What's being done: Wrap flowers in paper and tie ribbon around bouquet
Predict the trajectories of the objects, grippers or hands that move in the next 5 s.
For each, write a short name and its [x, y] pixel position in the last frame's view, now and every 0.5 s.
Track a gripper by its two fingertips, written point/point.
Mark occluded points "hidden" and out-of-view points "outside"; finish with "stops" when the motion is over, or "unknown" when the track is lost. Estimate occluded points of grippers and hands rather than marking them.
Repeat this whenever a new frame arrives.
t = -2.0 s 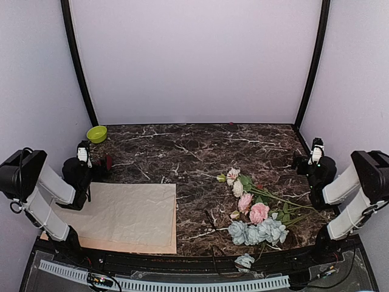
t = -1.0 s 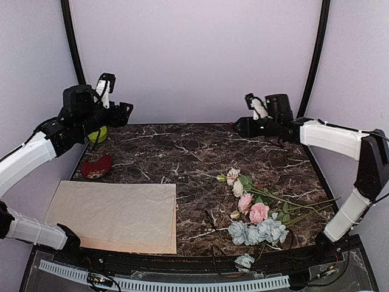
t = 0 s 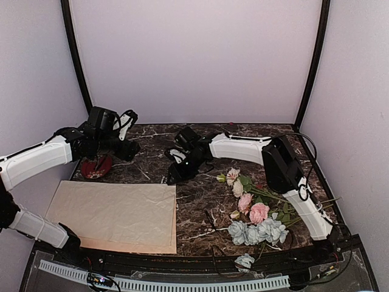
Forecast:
peach and cream wrapping paper: [114, 217] [113, 217] [113, 217] [134, 202] [162, 183] [184, 168] [187, 164] [185, 159] [178, 156] stops
robot's left gripper: [124, 140]/[140, 149] [124, 140]/[140, 149] [123, 141]/[139, 150] [126, 138]/[140, 146] [146, 135]/[159, 149] [172, 117]/[195, 135] [171, 132]/[192, 147] [177, 140]/[178, 140] [175, 140]/[176, 141] [174, 140]/[174, 141] [168, 133]/[168, 134]
robot's right gripper: [168, 185]/[176, 182] [164, 194]/[168, 194] [160, 187]/[161, 187] [164, 174]/[164, 174] [190, 117]/[190, 117] [192, 102]/[193, 103] [191, 101]/[191, 101] [191, 110]/[203, 108] [213, 127]/[228, 104] [209, 139]/[221, 115] [224, 147]/[228, 140]

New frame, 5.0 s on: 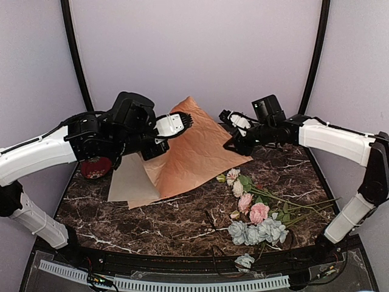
peach and cream wrapping paper: [176, 155] [183, 129] [190, 104] [175, 121] [153, 140] [134, 168] [129, 177] [141, 172] [150, 162] [163, 175] [158, 199]
robot's left gripper: [168, 133]/[168, 134] [140, 99]/[141, 99] [137, 100]/[137, 101] [127, 79]/[127, 79] [97, 114]/[97, 114] [89, 136]/[89, 136] [92, 136]/[93, 136] [118, 120]/[118, 121] [112, 105]/[112, 106] [132, 119]/[132, 119] [113, 163]/[113, 164]
robot's right gripper: [224, 147]/[228, 140] [239, 100]/[239, 100] [272, 72]/[275, 67] [229, 78]/[249, 62] [209, 92]/[229, 79] [200, 135]/[214, 127] [173, 163]/[183, 161] [179, 156]/[190, 155] [180, 129]/[183, 126] [174, 123]/[175, 121] [167, 152]/[180, 139]

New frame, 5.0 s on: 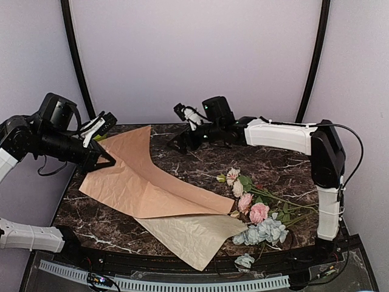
peach and cream wrapping paper: [158, 198] [155, 216] [155, 221] [156, 223] [155, 230] [157, 231] [159, 231] [164, 223] [174, 201] [181, 161] [177, 123]
robot's left gripper: [115, 162]/[115, 162] [108, 177]/[108, 177] [110, 187]/[110, 187] [111, 188]/[111, 188] [112, 189]/[113, 189] [113, 189]/[113, 190] [114, 190]/[114, 190] [120, 176]/[121, 176] [158, 147]/[159, 148] [235, 101]/[235, 101] [130, 79]/[130, 79]
robot's right gripper: [168, 146]/[182, 134] [168, 195]/[170, 191] [170, 199]/[174, 193] [189, 190]/[198, 184] [167, 203]/[174, 199] [162, 206]/[168, 204] [203, 198]/[215, 192] [199, 215]/[209, 210] [207, 214]/[214, 212] [263, 133]/[278, 132] [255, 129]/[269, 127]

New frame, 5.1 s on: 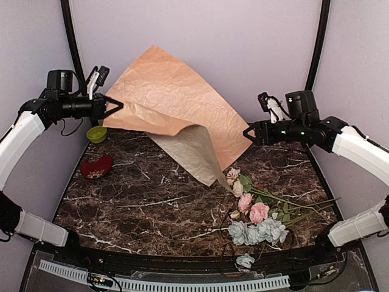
peach and cream wrapping paper: [176, 113] [164, 163] [170, 178] [170, 178] [171, 176] [181, 156] [194, 134] [184, 159] [182, 169] [181, 168] [170, 173]
white flower stem: [248, 187] [248, 187] [248, 187] [248, 187] [248, 187] [253, 187] [263, 186] stops
robot's left gripper: [122, 106]/[123, 106] [116, 160]/[117, 160] [114, 157]/[114, 157] [117, 156]/[117, 157] [117, 156]/[117, 156] [99, 135]/[114, 141] [109, 163]/[122, 164] [108, 168]/[120, 166] [111, 156]/[123, 154] [82, 134]/[97, 132] [76, 128]/[91, 127]
robot's right gripper: [243, 134]/[256, 131] [202, 150]/[214, 144] [197, 156]/[205, 148] [186, 171]/[191, 155] [183, 170]/[184, 167] [199, 147]/[199, 147] [211, 124]/[212, 124] [172, 175]/[172, 175] [150, 186]/[150, 186] [156, 170]/[156, 170] [125, 198]/[140, 189]

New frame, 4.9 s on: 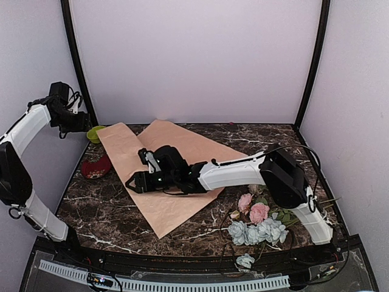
peach and cream wrapping paper: [170, 170] [170, 179] [172, 181] [175, 179] [180, 176] [181, 175] [187, 177] stops
white flower stem: [263, 186] [263, 186] [263, 186] [264, 187] [270, 194] [271, 194] [271, 194] [271, 195] [270, 195] [270, 195] [272, 192]
robot's left gripper: [77, 128]/[92, 127] [97, 135]/[112, 138] [124, 168]/[137, 172] [134, 181]/[147, 187] [138, 169]/[150, 177] [145, 159]/[157, 168] [179, 191]/[187, 205] [173, 199]/[181, 214] [168, 159]/[182, 170] [168, 162]/[180, 175] [165, 161]/[177, 174]
robot's right gripper: [126, 186]/[139, 185] [165, 144]/[177, 135] [208, 164]/[219, 158] [239, 167]/[251, 165] [251, 178]/[262, 177] [243, 149]/[255, 148] [250, 167]/[261, 164] [257, 170]/[269, 167] [261, 181]/[276, 173] [276, 207]/[285, 194] [279, 195]/[279, 193]

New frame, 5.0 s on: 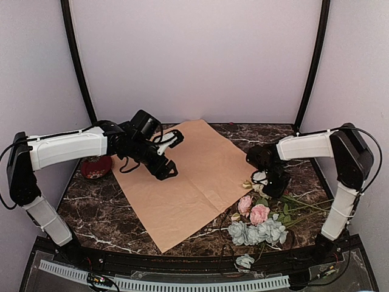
white flower stem: [272, 192] [273, 146] [260, 63] [180, 97] [170, 96] [161, 101] [167, 131] [170, 148] stops
robot's left gripper: [165, 161]/[177, 174] [165, 161]/[177, 174] [169, 162]/[179, 176] [166, 148]/[170, 170] [172, 157]/[173, 158] [167, 138]/[168, 137] [167, 159]/[173, 157] [152, 147]/[169, 144] [155, 141]/[173, 149] [153, 147]/[170, 156] [152, 146]/[169, 156]
robot's right gripper: [279, 195]/[279, 193] [278, 157]/[278, 156] [260, 69]/[260, 68] [176, 105]/[176, 105] [169, 102]/[171, 100] [214, 119]/[235, 120] [230, 153]/[249, 146] [244, 180]/[255, 166] [263, 199]/[270, 186] [298, 217]/[302, 204] [294, 210]/[295, 207]

